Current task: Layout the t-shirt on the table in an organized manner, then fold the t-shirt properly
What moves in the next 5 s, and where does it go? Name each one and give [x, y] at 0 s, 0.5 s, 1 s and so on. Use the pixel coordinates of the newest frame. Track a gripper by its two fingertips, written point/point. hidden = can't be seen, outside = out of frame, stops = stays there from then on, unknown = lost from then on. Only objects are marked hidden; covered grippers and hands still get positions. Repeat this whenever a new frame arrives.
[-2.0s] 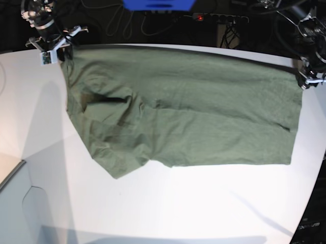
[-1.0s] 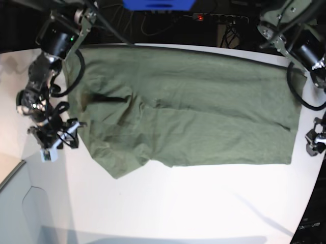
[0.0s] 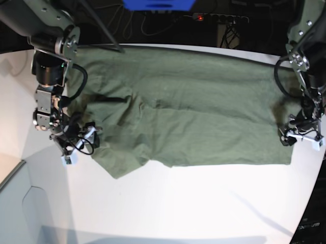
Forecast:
green t-shirt: [179, 108] [179, 108] [179, 108] [179, 108] [177, 106] [173, 98] [174, 95] stops
robot's left gripper: [299, 132]/[284, 142] [298, 135]/[282, 144] [303, 129]/[286, 139] [291, 136]/[288, 137] [293, 142]/[292, 143] [296, 134]/[295, 135] [290, 118]/[289, 119] [294, 115]/[286, 119] [307, 127]/[294, 133] [297, 141]/[284, 147] [291, 137]/[278, 144]
robot's right gripper: [97, 144]/[84, 146] [95, 144]/[94, 144] [95, 144]/[94, 144] [95, 144]/[94, 144] [86, 139]/[85, 140] [74, 141]/[73, 141] [77, 108]/[76, 108] [82, 98]/[76, 99] [74, 114]/[60, 116] stops

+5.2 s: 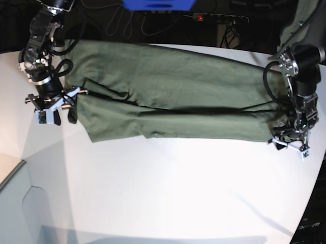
green t-shirt: [173, 93] [173, 93] [173, 93] [174, 93] [175, 101] [176, 107] [175, 98] [175, 90] [174, 88] [172, 86] [171, 84]
robot's left gripper: [291, 138]/[278, 144] [284, 141]/[283, 141] [284, 141]/[283, 141] [283, 141]/[283, 141] [288, 157]/[288, 157] [288, 175]/[287, 175] [293, 147]/[293, 147] [300, 142]/[300, 142] [299, 131]/[299, 131] [299, 132]/[299, 132] [297, 119]/[296, 119]
robot's right gripper: [75, 121]/[61, 122] [82, 140]/[69, 140] [100, 133]/[85, 135] [100, 133]/[91, 135] [92, 163]/[92, 163] [78, 176]/[78, 176] [91, 130]/[90, 130] [90, 113]/[89, 114] [99, 82]/[99, 82] [94, 73]/[93, 73] [94, 76]/[94, 76]

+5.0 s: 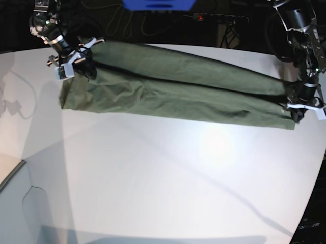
green t-shirt: [171, 84] [171, 84] [171, 84] [171, 84] [171, 84] [169, 84] [155, 86] [148, 85] [145, 83] [145, 83] [142, 84]
robot's left gripper: [297, 119]/[296, 120] [294, 107]/[287, 112] [301, 107]/[286, 116] [303, 102]/[289, 112] [291, 107]/[288, 109] [295, 123]/[293, 123] [219, 124]/[216, 124] [161, 97]/[159, 96] [153, 102]/[151, 101] [152, 109]/[137, 103] [211, 111]/[198, 108]
robot's right gripper: [94, 76]/[94, 76] [95, 75]/[95, 75] [96, 74]/[95, 74] [96, 75]/[95, 75] [96, 75]/[95, 75] [97, 78]/[96, 79] [97, 81]/[96, 81] [96, 81]/[96, 82] [96, 82]/[96, 82] [97, 81]/[96, 81] [100, 82]/[92, 84]

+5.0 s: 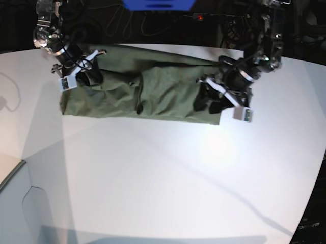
green t-shirt: [142, 84] [141, 85] [141, 85] [142, 85] [143, 84] [158, 90] [169, 90] [177, 89] [183, 88] stops
robot's left gripper: [211, 111]/[198, 108] [250, 115]/[238, 116] [250, 114]/[238, 115] [250, 111]/[238, 113] [249, 104]/[238, 106] [242, 104]/[231, 107] [223, 106]/[212, 108] [225, 105]/[214, 107] [278, 102]/[268, 107] [290, 100]/[281, 106] [291, 102]/[282, 108]
robot's right gripper: [100, 82]/[92, 84] [77, 95]/[61, 96] [73, 89]/[58, 88] [82, 91]/[73, 91] [79, 91]/[77, 91] [116, 109]/[114, 110] [186, 113]/[184, 115] [194, 110]/[192, 111] [216, 92]/[204, 108] [162, 85]/[148, 100] [214, 49]/[203, 66]

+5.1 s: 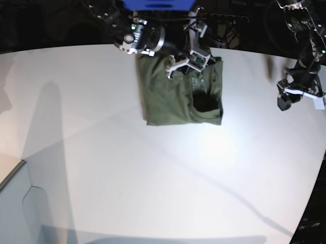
green t-shirt: [182, 87] [182, 87] [182, 87] [182, 87] [188, 90] [196, 95] [196, 95] [196, 95] [196, 95] [199, 94] [203, 94]
robot's left gripper: [292, 102]/[282, 108] [286, 112]/[272, 119] [224, 118]/[205, 118] [220, 110]/[206, 112] [219, 122]/[218, 122] [238, 123]/[223, 127] [246, 90]/[225, 93] [236, 71]/[216, 75] [226, 68]/[218, 70] [230, 77]/[229, 78] [253, 78]/[239, 83]
robot's right gripper: [221, 43]/[212, 61] [180, 83]/[166, 99] [165, 91]/[150, 106] [164, 92]/[149, 107] [164, 93]/[149, 107] [164, 93]/[149, 107] [150, 100]/[134, 113] [149, 101]/[133, 114] [149, 104]/[133, 117] stops

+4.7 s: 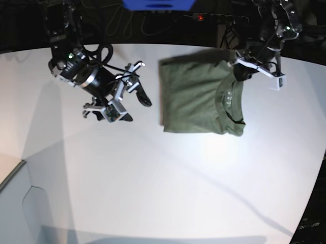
green t-shirt: [202, 94] [204, 94] [204, 95] [204, 95] [200, 96] [179, 106] [152, 101] [143, 106] [143, 117] [144, 129] [144, 130]
robot's left gripper: [241, 77]/[239, 78] [256, 91]/[242, 96] [251, 103]/[237, 107] [245, 103]/[231, 106] [232, 106]/[229, 106] [196, 132]/[193, 130] [147, 129]/[145, 126] [143, 129]/[141, 125] [160, 180]/[144, 164] [168, 178]/[149, 164] [272, 120]/[263, 120]
robot's right gripper: [149, 104]/[132, 118] [149, 104]/[133, 117] [149, 104]/[132, 117] [149, 104]/[133, 117] [145, 103]/[129, 116] [116, 115]/[99, 125] [77, 119]/[59, 123] [74, 113]/[56, 117] [74, 102]/[57, 106] [79, 90]/[62, 93] [62, 58]/[57, 58]

